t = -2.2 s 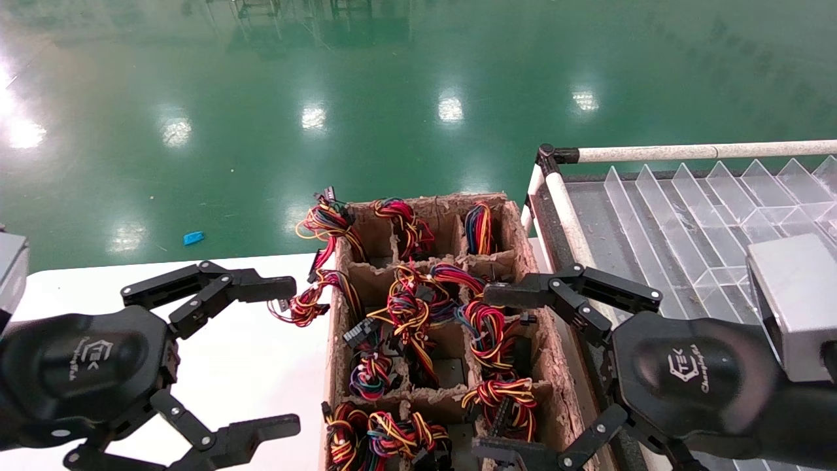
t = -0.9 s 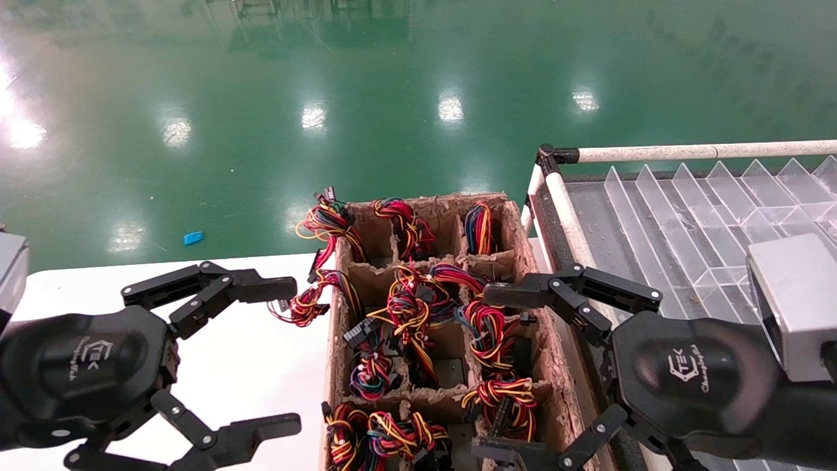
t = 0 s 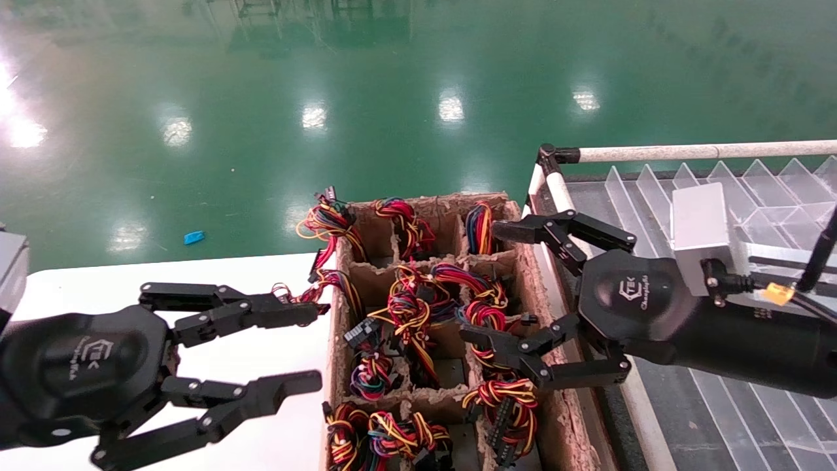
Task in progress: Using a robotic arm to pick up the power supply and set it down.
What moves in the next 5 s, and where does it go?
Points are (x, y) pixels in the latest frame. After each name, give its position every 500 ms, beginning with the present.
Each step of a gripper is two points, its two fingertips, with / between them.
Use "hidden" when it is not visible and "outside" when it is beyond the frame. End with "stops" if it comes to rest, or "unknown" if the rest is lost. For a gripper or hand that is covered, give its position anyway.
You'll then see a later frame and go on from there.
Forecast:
robot's left gripper: (315, 392)/(312, 312) (322, 362)/(321, 335) (322, 352)/(322, 345) stops
robot's right gripper: (477, 344)/(497, 266) (440, 341)/(461, 275) (425, 360)/(443, 295) (417, 368)/(432, 314) (417, 355)/(425, 326) (420, 344)/(423, 334) (418, 347)/(422, 330) (410, 357)/(419, 323) (407, 356)/(415, 327) (410, 349)/(413, 335) (411, 317)/(413, 304)

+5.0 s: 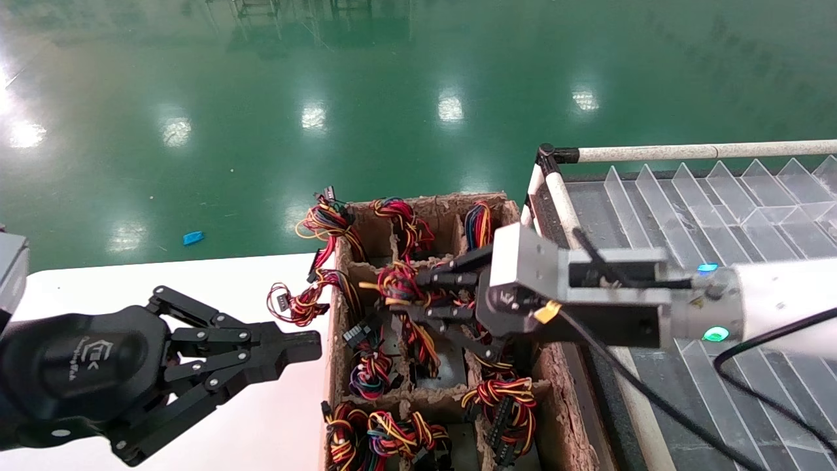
grey power supply with cables: (433, 360) (439, 321) (452, 239) (486, 143) (541, 117) (591, 131) (611, 147) (611, 150) (601, 155) (591, 161) (589, 162)
robot's right gripper: (411, 317)/(413, 304) (415, 228)/(416, 213) (438, 96)/(439, 78) outside outside (621, 19)/(623, 6) (634, 45)/(637, 33) (638, 48)/(641, 37) (612, 65)/(614, 55) (588, 83)/(590, 73) (581, 88)/(584, 78)

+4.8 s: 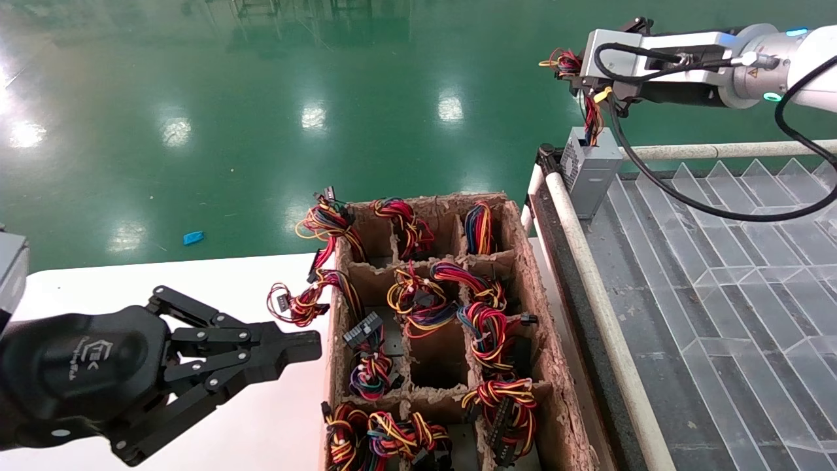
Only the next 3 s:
robot's left gripper: (322, 352)/(322, 345) (322, 352)/(322, 345) (322, 352)/(322, 345) (322, 352)/(322, 345) (322, 355)/(322, 342) (320, 374)/(318, 325) (308, 407)/(305, 302)
robot's right gripper: (583, 87)/(585, 77) (580, 91)/(583, 74) (577, 81)/(587, 40) (562, 94)/(586, 33) (542, 135)/(573, 73) (522, 207)/(550, 141) (507, 350)/(520, 258)

